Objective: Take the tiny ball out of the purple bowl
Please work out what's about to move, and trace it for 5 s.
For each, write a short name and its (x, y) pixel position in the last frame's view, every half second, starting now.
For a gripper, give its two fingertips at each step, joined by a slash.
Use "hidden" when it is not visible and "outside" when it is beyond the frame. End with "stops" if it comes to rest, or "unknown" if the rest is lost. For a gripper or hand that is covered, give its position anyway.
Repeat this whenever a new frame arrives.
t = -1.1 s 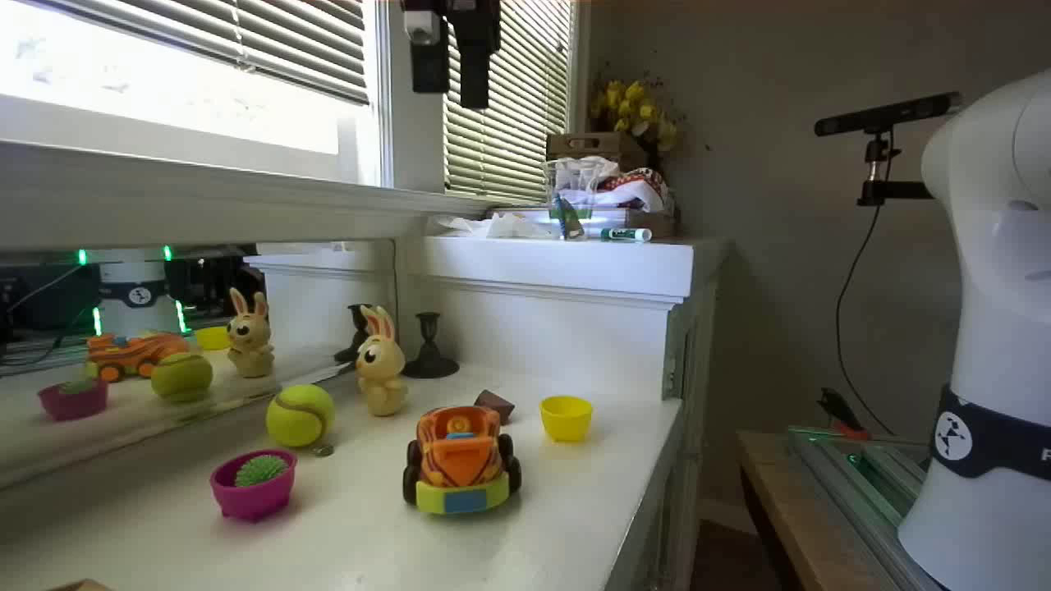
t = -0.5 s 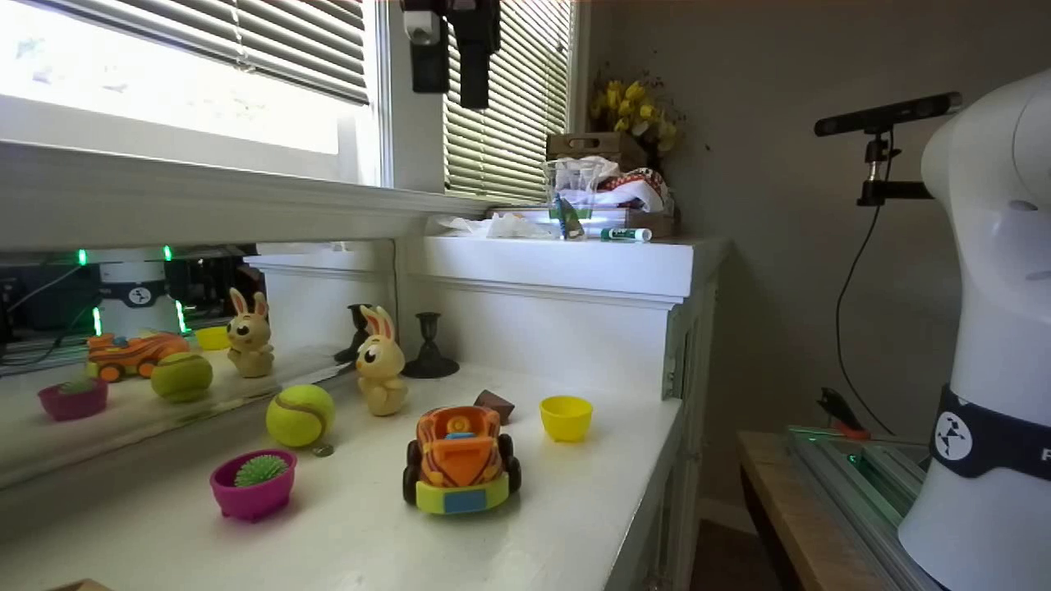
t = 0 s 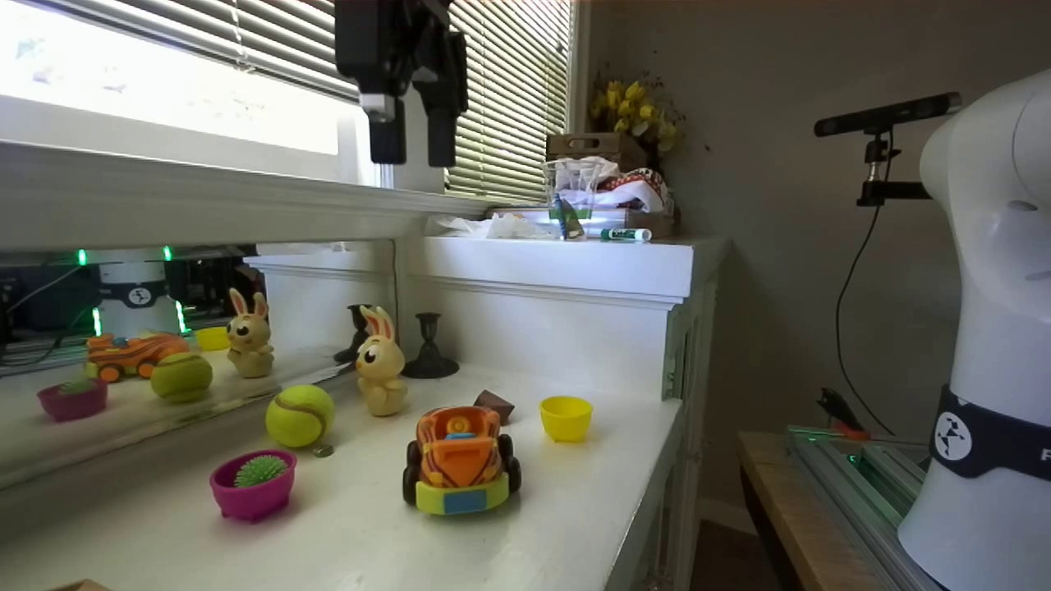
gripper: (442, 165)/(392, 163) (382, 243)/(316, 254) (351, 327)/(279, 357) (321, 369)/(247, 410) (311, 376)/(235, 417) (313, 384)/(237, 428) (308, 408)/(237, 455) (285, 428)/(243, 456) (279, 440)/(237, 471) (268, 455)/(249, 470) (259, 460)/(257, 461)

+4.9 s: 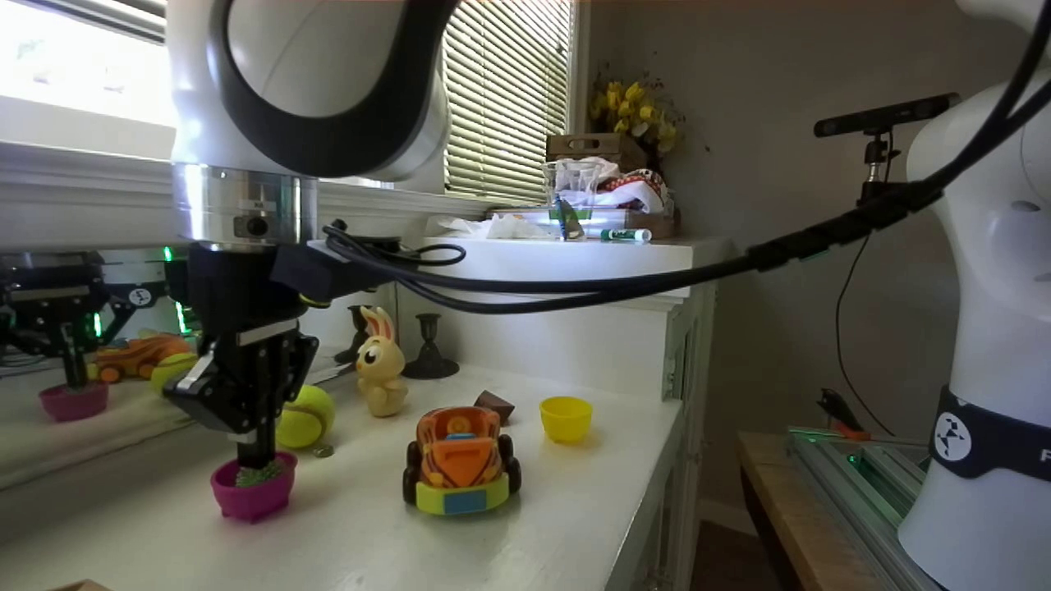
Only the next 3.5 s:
small green spiky ball: (259, 481) (244, 481) (187, 420) (112, 419) (98, 480) (94, 510) stops
gripper: (260, 459)/(257, 461) (242, 459)/(240, 461) (185, 397)/(183, 399) (108, 391)/(105, 393) (92, 459)/(90, 461) (94, 491)/(92, 494) (98, 477)/(62, 511) (101, 407)/outside

